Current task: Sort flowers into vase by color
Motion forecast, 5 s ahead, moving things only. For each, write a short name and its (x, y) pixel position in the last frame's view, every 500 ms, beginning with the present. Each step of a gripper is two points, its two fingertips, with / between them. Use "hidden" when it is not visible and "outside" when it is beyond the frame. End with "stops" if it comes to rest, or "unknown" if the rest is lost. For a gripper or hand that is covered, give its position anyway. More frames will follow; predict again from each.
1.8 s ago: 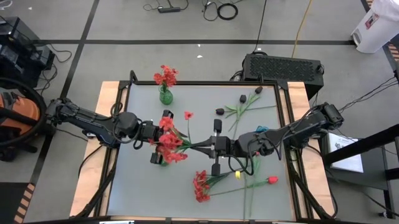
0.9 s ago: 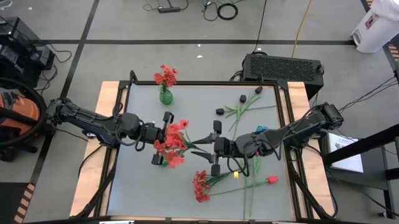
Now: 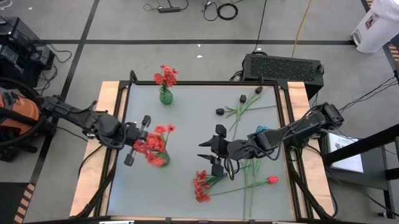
red flower bunch: (155, 146) (158, 132) (156, 133) (150, 118) (138, 96) (130, 84) (125, 79) (125, 72) (132, 61) stops
robot's left gripper: (161, 148)/(161, 148) (158, 134)/(158, 134) (159, 139)/(159, 139) (153, 115)/(153, 115) (145, 96)/(145, 96) (132, 85)/(132, 85) (128, 82)/(128, 82) (127, 75)/(127, 75) (134, 65)/(134, 65) stops
robot's right gripper: (198, 154)/(199, 146) (200, 159)/(201, 150) (202, 164)/(203, 155) (203, 160)/(204, 152) (201, 163)/(202, 155) (200, 164)/(201, 156) stops

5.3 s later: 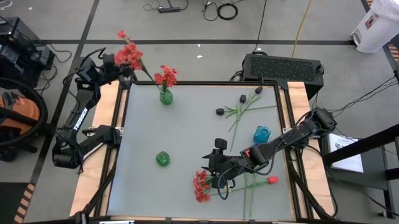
red flower bunch: (133, 59) (140, 57) (149, 61) (156, 67) stops
robot's left gripper: (138, 64)/(138, 64) (144, 64)/(144, 64) (147, 65)/(147, 66) (145, 64)/(147, 68) (138, 67)/(140, 73) (137, 89)/(136, 95) (136, 109)/(134, 116) (137, 116)/(135, 123) stops
robot's right gripper: (201, 166)/(202, 158) (202, 166)/(203, 158) (202, 166)/(203, 158) (202, 166)/(203, 158) (203, 169)/(203, 161) (214, 175)/(213, 167) (218, 179)/(217, 171) (218, 180)/(217, 172) (221, 183)/(220, 175) (223, 179)/(221, 172) (222, 179)/(221, 173)

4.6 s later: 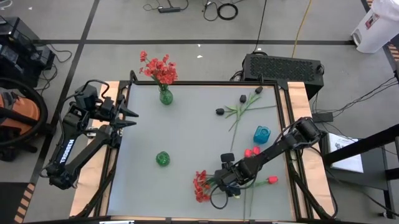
red flower bunch: (208, 184) (204, 181) (201, 179) (191, 173) (187, 146) (201, 125) (220, 117) (213, 118) (188, 111) (177, 109) (170, 108)
robot's left gripper: (137, 117)/(135, 123) (137, 117)/(135, 123) (137, 117)/(135, 123) (137, 117)/(135, 123) (137, 117)/(135, 123) (137, 117)/(135, 123) (137, 117)/(135, 123) (138, 116)/(135, 122) (139, 112)/(137, 119) (144, 101)/(143, 109) (159, 106)/(158, 113)
robot's right gripper: (223, 179)/(222, 172) (222, 178)/(221, 174) (218, 176)/(218, 175) (207, 170)/(207, 170) (201, 147)/(201, 147) (216, 127)/(216, 127) (237, 118)/(237, 118) (218, 125)/(218, 125) (191, 115)/(191, 115) (177, 114)/(177, 114) (176, 114)/(176, 114)

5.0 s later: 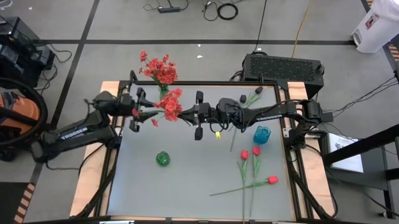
red flower bunch: (170, 108) (168, 109) (168, 110) (167, 110) (165, 111) (159, 107) (150, 95) (140, 84) (142, 79) (148, 76) (149, 74)
robot's left gripper: (159, 106)/(158, 113) (172, 113)/(171, 121) (178, 112)/(177, 120) (182, 112)/(181, 118) (182, 115)/(182, 116) (175, 113)/(175, 113) (160, 96)/(160, 97) (148, 83)/(149, 83) (151, 78)/(151, 78) (155, 76)/(156, 76) (154, 73)/(155, 74)
robot's right gripper: (176, 114)/(176, 114) (176, 115)/(176, 115) (176, 118)/(176, 118) (177, 120)/(177, 119) (177, 123)/(177, 120) (183, 124)/(183, 119) (193, 135)/(192, 130) (198, 160)/(197, 154) (204, 177)/(201, 171) stops

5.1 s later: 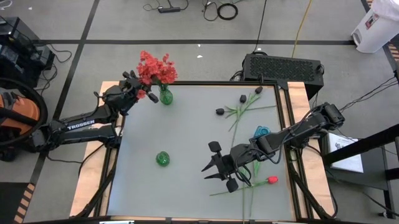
red flower bunch: (150, 73) (151, 75) (153, 77) (150, 78) (149, 81) (151, 83) stops
robot's left gripper: (155, 74)/(155, 74) (156, 75)/(158, 77) (155, 77)/(159, 81) (150, 79)/(154, 83) (151, 84)/(155, 88) (147, 84)/(154, 91) (140, 86)/(148, 95) (142, 96)/(146, 107) (151, 118)/(149, 130) (163, 130)/(157, 143) (172, 120)/(172, 133)
robot's right gripper: (204, 178)/(202, 172) (204, 178)/(202, 172) (205, 179)/(202, 173) (206, 181)/(203, 175) (206, 181)/(203, 175) (206, 181)/(203, 175) (206, 181)/(204, 175) (209, 181)/(206, 176) (218, 180)/(216, 175) (222, 182)/(222, 176) (228, 175)/(231, 171)

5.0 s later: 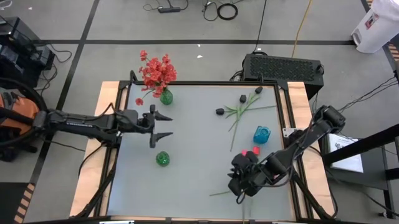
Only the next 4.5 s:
red tulip: (255, 174) (255, 174) (255, 174) (255, 174) (254, 174) (253, 174) (251, 175) (252, 171) (238, 155) (209, 138)
red tulip: (244, 177) (244, 177) (244, 177) (244, 177) (243, 177) (241, 178) (240, 178) (237, 178) stops
robot's left gripper: (172, 120)/(172, 133) (173, 118)/(173, 132) (173, 118)/(173, 132) (173, 119)/(173, 132) (173, 119)/(173, 132) (173, 119)/(173, 133) (173, 119)/(173, 133) (173, 119)/(173, 133) (173, 118)/(173, 132) (173, 129)/(169, 143)
robot's right gripper: (228, 175)/(231, 171) (238, 180)/(242, 178) (250, 177)/(255, 176) (252, 178)/(257, 177) (254, 178)/(258, 178) (253, 180)/(255, 179) (253, 181)/(256, 180) (256, 178)/(256, 178) (241, 158)/(241, 158) (212, 138)/(212, 138)

